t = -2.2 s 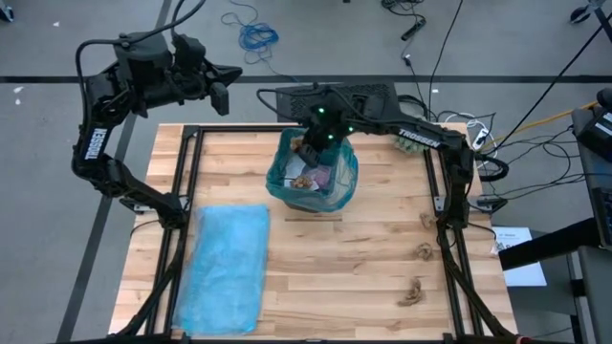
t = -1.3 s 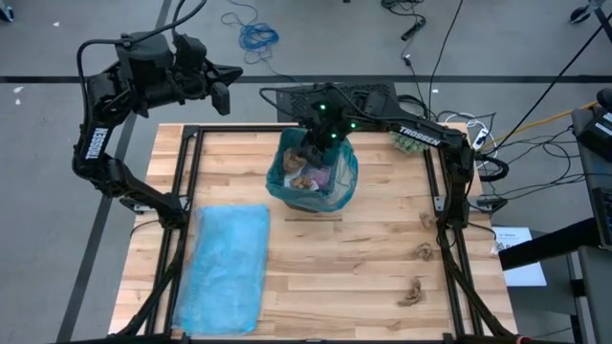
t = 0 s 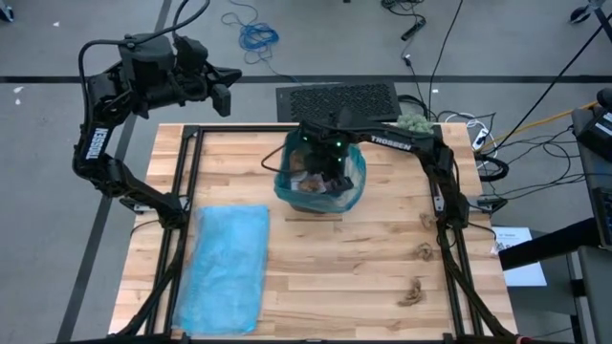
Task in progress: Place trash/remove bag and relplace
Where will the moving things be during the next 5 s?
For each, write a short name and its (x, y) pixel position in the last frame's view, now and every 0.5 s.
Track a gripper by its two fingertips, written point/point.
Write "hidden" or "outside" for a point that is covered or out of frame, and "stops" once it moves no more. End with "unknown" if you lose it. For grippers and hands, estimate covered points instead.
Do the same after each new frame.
crumpled brown paper wad: (299, 165) (302, 168) (305, 171) (307, 173) stops
robot's right gripper: (327, 183)/(327, 183) (319, 178)/(319, 178) (309, 175)/(309, 175) (313, 182)/(313, 182) (319, 188)/(319, 188) (314, 181)/(314, 181) (318, 180)/(318, 180) (311, 169)/(311, 169) (339, 147)/(339, 147) (363, 167)/(363, 167) (412, 224)/(412, 224)

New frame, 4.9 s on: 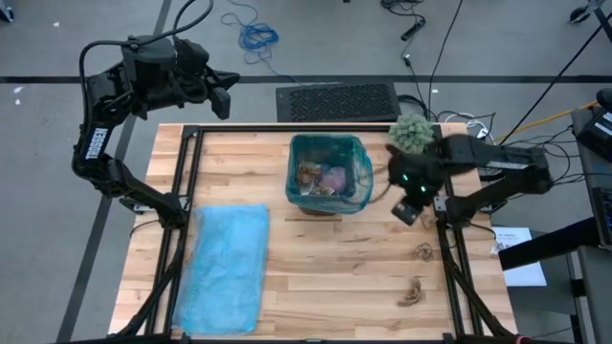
small brown paper scrap: (427, 221) (427, 221) (427, 221) (427, 221) (426, 220) (425, 220) (424, 219) (409, 213) (405, 200) (401, 187) (383, 161)
robot's right gripper: (405, 217)/(405, 217) (419, 231)/(422, 229) (410, 220)/(420, 217) (407, 218)/(412, 211) (418, 213)/(422, 205) (425, 224)/(428, 217) (427, 223)/(427, 223) (406, 215)/(406, 215) (402, 202)/(402, 202) (399, 190)/(399, 190) (404, 161)/(404, 161)

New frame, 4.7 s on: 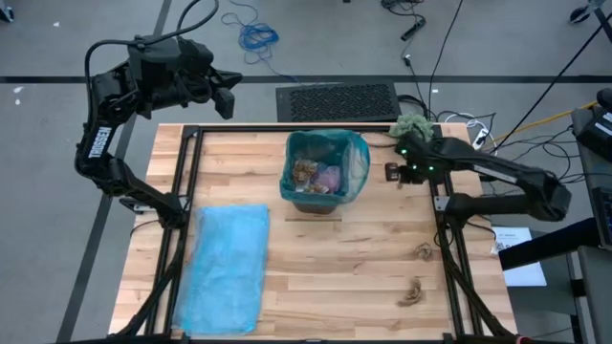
small brown paper scrap: (400, 182) (372, 147) (341, 131) (325, 163) (322, 169) stops
long twisted brown paper scrap: (412, 293) (412, 293) (412, 293) (412, 293) (412, 293) (412, 293) (412, 293) (410, 293) (409, 292) (381, 282) (341, 233)
robot's left gripper: (241, 76)/(241, 76) (241, 76)/(241, 76) (240, 76)/(240, 76) (240, 76)/(240, 76) (240, 76)/(240, 76) (240, 75)/(240, 75) (244, 78)/(244, 78) (246, 78)/(246, 78) (245, 83)/(245, 83) (248, 86)/(248, 86) (251, 87)/(251, 87)
robot's right gripper: (401, 181)/(401, 181) (390, 137)/(390, 137) (334, 136)/(334, 136) (329, 165)/(331, 158) (369, 208)/(371, 200) (407, 275)/(408, 264) (425, 299)/(423, 286) (420, 303)/(416, 286) (416, 295)/(415, 291) (389, 296)/(389, 296) (341, 233)/(341, 233)

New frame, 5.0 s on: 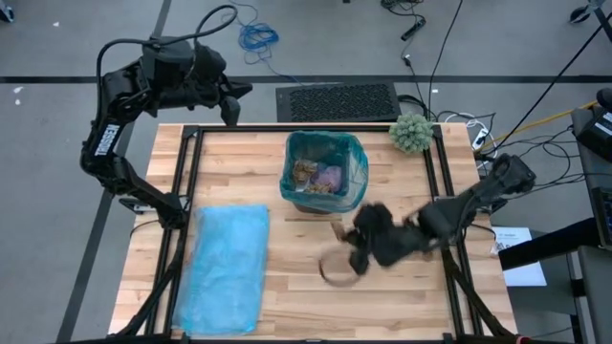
long twisted brown paper scrap: (341, 233) (323, 180) (312, 159) (311, 176) stops
robot's left gripper: (251, 87)/(251, 87) (236, 73)/(236, 73) (233, 72)/(233, 72) (230, 68)/(230, 68) (227, 65)/(227, 65) (226, 65)/(226, 65) (226, 65)/(226, 65) (232, 67)/(232, 67) stops
robot's right gripper: (341, 233)/(341, 233) (325, 154)/(325, 154) (316, 159)/(318, 157) (323, 171)/(328, 163) (371, 195)/(374, 186) (401, 225)/(404, 215) (424, 251)/(428, 240) (420, 258)/(425, 249) (406, 263)/(406, 263) (379, 245)/(379, 245) (369, 195)/(369, 195)

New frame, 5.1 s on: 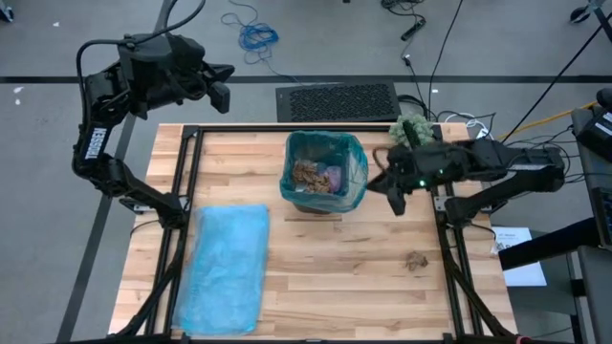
round brown paper scrap: (416, 260) (416, 260) (416, 260) hidden hidden hidden hidden (359, 176) (338, 167) (321, 161) (321, 168)
robot's right gripper: (365, 186)/(365, 186) (375, 215)/(376, 212) (409, 240)/(413, 229) (419, 259)/(423, 248) (410, 264)/(414, 259) (391, 266)/(391, 266) (368, 234)/(368, 234) (355, 176)/(355, 176) (329, 164)/(329, 164) (317, 157)/(317, 157) (314, 163)/(314, 163)

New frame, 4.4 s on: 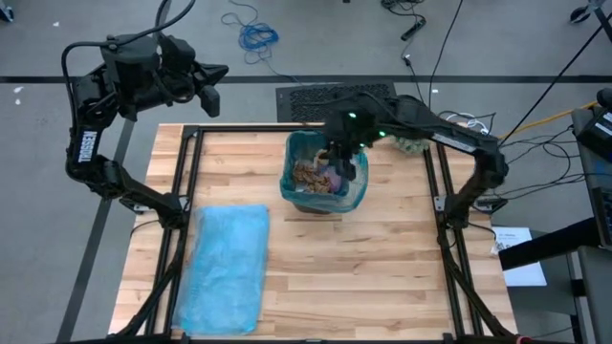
crumpled brown paper wad: (304, 170) (304, 171) (303, 172) (303, 173) hidden hidden hidden (307, 193) stops
small brown paper scrap: (320, 168) hidden hidden hidden hidden hidden hidden hidden hidden (321, 191) (321, 191)
long twisted brown paper scrap: (311, 177) (310, 177) (310, 178) (310, 179) hidden hidden hidden (311, 198) stops
round brown paper scrap: (321, 160) (321, 167) (321, 174) (320, 181) hidden hidden hidden hidden (318, 197) stops
robot's right gripper: (320, 157)/(320, 157) (314, 162)/(314, 162) (312, 169)/(312, 169) (313, 174)/(313, 174) (310, 181)/(310, 181) (316, 185)/(316, 185) (320, 204)/(320, 204) (322, 203)/(321, 199) (324, 201)/(321, 190) (325, 198)/(321, 184) (318, 187)/(314, 171)

